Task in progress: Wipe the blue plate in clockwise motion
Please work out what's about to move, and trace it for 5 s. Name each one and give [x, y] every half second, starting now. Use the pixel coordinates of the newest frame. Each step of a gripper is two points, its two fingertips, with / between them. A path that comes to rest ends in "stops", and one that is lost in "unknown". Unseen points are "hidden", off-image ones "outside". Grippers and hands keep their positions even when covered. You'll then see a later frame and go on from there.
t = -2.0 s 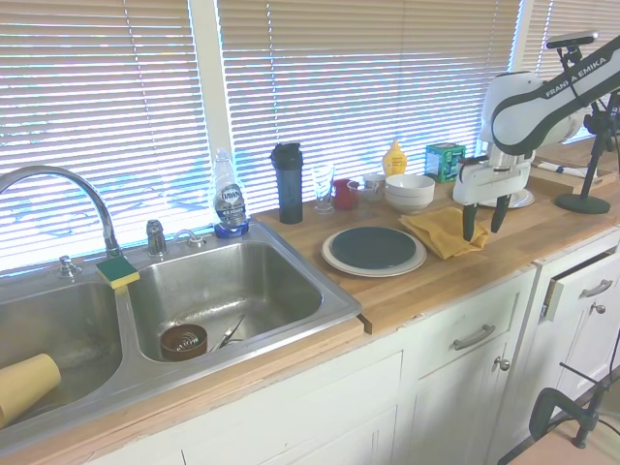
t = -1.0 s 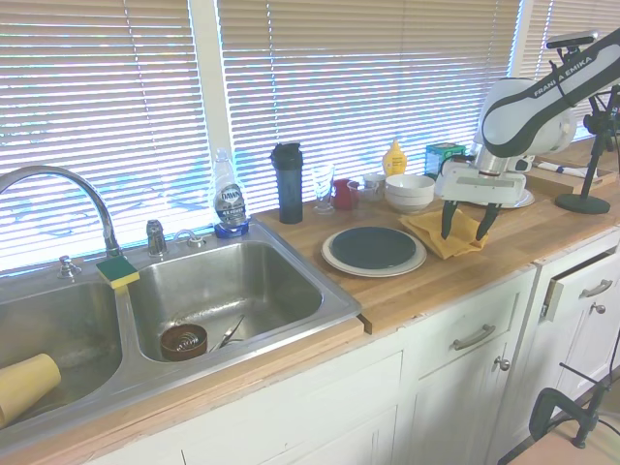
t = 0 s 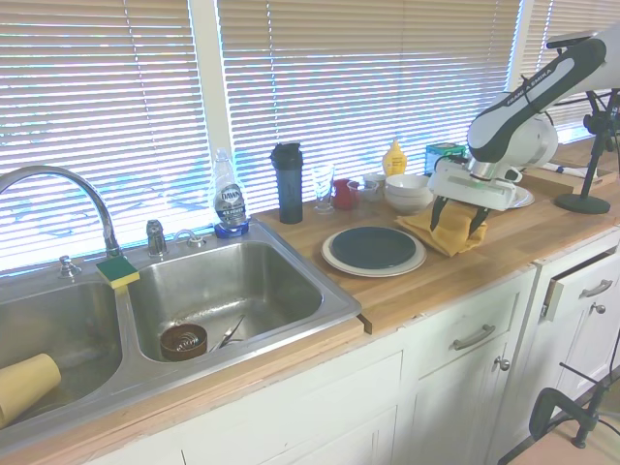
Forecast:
yellow cloth: [445, 229] [445, 229] [444, 229] [444, 229] [444, 229] [447, 227] [457, 217] [448, 196] [414, 184] [375, 203] [372, 221]
gripper: [465, 239]/[435, 232] [476, 240]/[446, 235] [471, 241]/[442, 237] [469, 240]/[441, 237] [462, 239]/[448, 238] [455, 238]/[454, 238] [470, 220]/[470, 220] [456, 186]/[456, 186] [423, 169]/[423, 169] [379, 188]/[379, 188] [380, 208]/[380, 208]

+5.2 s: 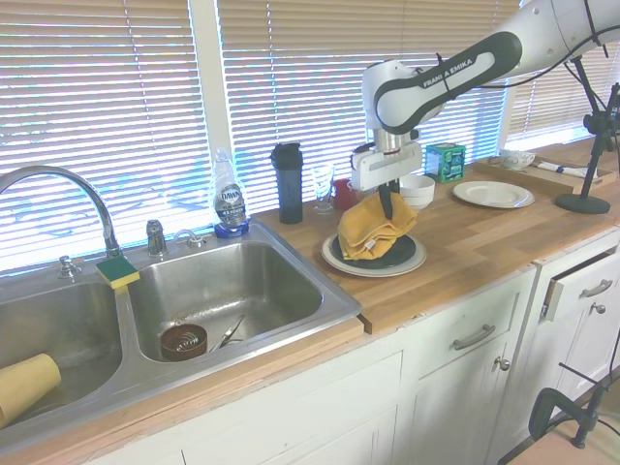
yellow cloth: [375, 227] [389, 237] [388, 246] [382, 239] [375, 232] [377, 229] [391, 232] [388, 241] [375, 242] [362, 234] [366, 227]
gripper: [390, 215]/[390, 215] [417, 235]/[417, 235] [407, 249]/[407, 249] [386, 246]/[386, 246] [379, 232]/[379, 232] [394, 225]/[394, 225] [414, 231]/[414, 231] [406, 246]/[406, 246] [382, 249]/[382, 249] [373, 236]/[373, 236] [386, 226]/[386, 226]

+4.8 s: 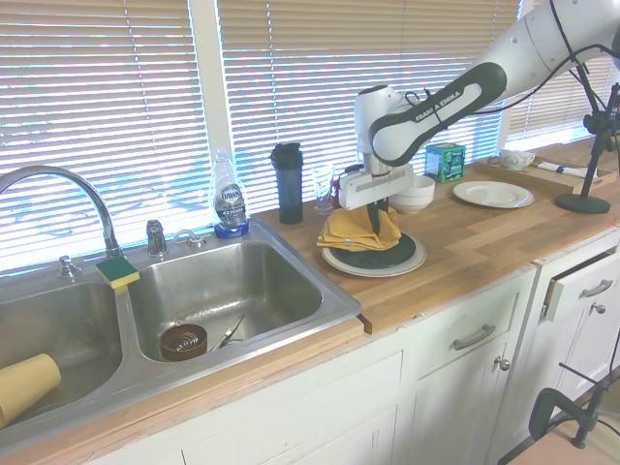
yellow cloth: [360, 229] [378, 227] [396, 226] [407, 218] [414, 209] [412, 192] [414, 193] [423, 207] [438, 219] [447, 227] [446, 225]
gripper: [380, 229]/[380, 229] [399, 227]/[399, 227] [412, 238]/[412, 238] [405, 232]/[405, 232] [425, 188]/[425, 188] [421, 174]/[421, 174] [413, 159]/[413, 159] [439, 197]/[439, 197] [472, 230]/[472, 230] [468, 241]/[468, 241] [469, 229]/[469, 229]

